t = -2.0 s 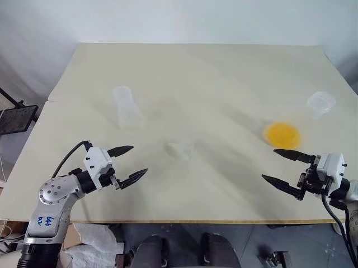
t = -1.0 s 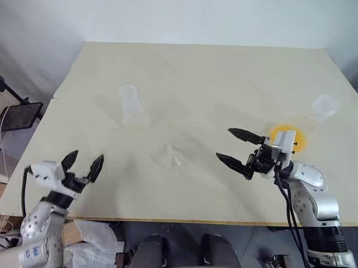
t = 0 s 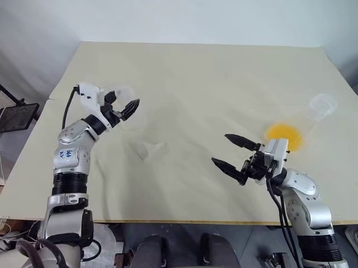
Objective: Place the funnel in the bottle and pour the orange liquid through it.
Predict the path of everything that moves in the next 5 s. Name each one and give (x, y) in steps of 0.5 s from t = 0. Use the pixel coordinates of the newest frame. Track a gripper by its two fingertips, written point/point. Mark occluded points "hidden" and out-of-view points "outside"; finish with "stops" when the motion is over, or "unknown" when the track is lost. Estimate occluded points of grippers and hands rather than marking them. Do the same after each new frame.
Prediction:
translucent conical flask: (131, 108) (138, 106) (211, 122) (208, 125) stops
clear plastic funnel: (149, 150) (148, 146) (147, 142) (148, 141) (147, 143) (147, 145) (149, 145) (150, 146) (152, 147) (168, 111) (187, 99)
left gripper: (116, 90)/(139, 99) (127, 91)/(144, 97) (213, 104)/(223, 119) (212, 109)/(220, 127) (174, 102)/(181, 126) (93, 135)/(114, 151) (108, 148)/(123, 159) (130, 146)/(139, 153) (153, 145)/(156, 147) (171, 112)/(172, 115) (187, 100)/(188, 104)
right gripper: (224, 135)/(211, 158) (227, 138)/(213, 160) (269, 149)/(248, 168) (267, 147)/(245, 166) (258, 145)/(238, 164) (222, 132)/(211, 160) (222, 139)/(212, 167) (228, 144)/(217, 170) (234, 149)/(223, 174) (274, 145)/(252, 162) (285, 151)/(259, 163)

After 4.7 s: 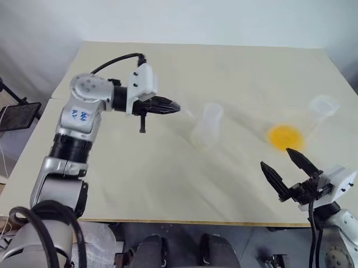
clear plastic funnel: (180, 104) (192, 95) (195, 89) (195, 86) (203, 91) (210, 102) (212, 105) stops
left gripper: (179, 105)/(181, 109) (192, 97)/(193, 101) (195, 91)/(196, 95) (195, 87)/(196, 91) (202, 90)/(203, 95) (211, 99)/(208, 109) (190, 92)/(188, 116) (168, 98)/(172, 126) (155, 116)/(165, 140) (149, 127)/(162, 149) (154, 128)/(167, 151)
right gripper: (286, 148)/(261, 161) (284, 153)/(258, 165) (281, 152)/(254, 164) (278, 146)/(251, 159) (279, 141)/(253, 154) (282, 139)/(255, 150) (284, 139)/(256, 149) (296, 132)/(268, 139) (314, 121)/(286, 124) (323, 113)/(294, 111) (319, 108)/(289, 104)

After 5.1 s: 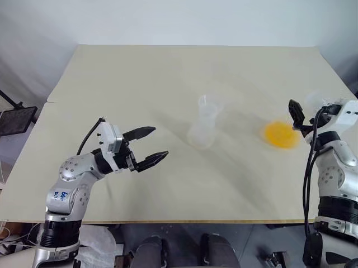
clear bottle with orange liquid: (298, 122) (281, 107) (264, 93) (252, 80) (251, 71) (251, 69) (249, 66) (248, 67) (249, 63) (248, 60) (250, 59)
left gripper: (156, 128)/(169, 151) (160, 123)/(173, 146) (163, 118)/(178, 141) (166, 115)/(181, 139) (168, 116)/(183, 140) (169, 116)/(185, 140) (172, 117)/(187, 140) (171, 115)/(187, 138) (173, 115)/(188, 137) stops
right gripper: (319, 104)/(290, 99) (288, 89)/(264, 93) (257, 73)/(238, 87) (233, 63)/(221, 86) (225, 62)/(219, 90) (221, 64)/(219, 93) (216, 65)/(217, 93) (215, 69)/(217, 95) (214, 66)/(217, 92) stops

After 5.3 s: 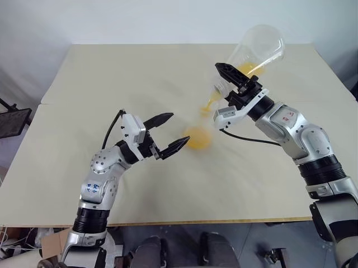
translucent conical flask: (200, 126) (200, 126) (200, 126) (200, 126) (200, 126) (201, 126) (203, 127) (205, 127) stops
clear plastic funnel: (208, 105) (208, 105) (208, 105) (208, 105) (208, 105) (209, 105) (211, 105) (213, 106) (214, 106) stops
clear bottle with orange liquid: (251, 59) (251, 59) (252, 59) (252, 58) (252, 58) (257, 64) (270, 81) (292, 99) (313, 119) (330, 135) (332, 137)
left gripper: (174, 113)/(190, 136) (174, 113)/(191, 136) (175, 112)/(191, 135) (175, 112)/(192, 134) (176, 112)/(193, 135) (176, 112)/(193, 135) (177, 113)/(193, 136) (180, 115)/(194, 140) (190, 122)/(202, 149) (197, 128)/(207, 156) (193, 126)/(203, 155)
right gripper: (215, 64)/(218, 91) (215, 64)/(218, 91) (215, 64)/(218, 91) (215, 63)/(218, 91) (215, 63)/(218, 90) (231, 65)/(228, 87) (271, 68)/(253, 77) (319, 75)/(288, 73) (341, 96)/(311, 93) (357, 112)/(330, 109) (357, 102)/(340, 97)

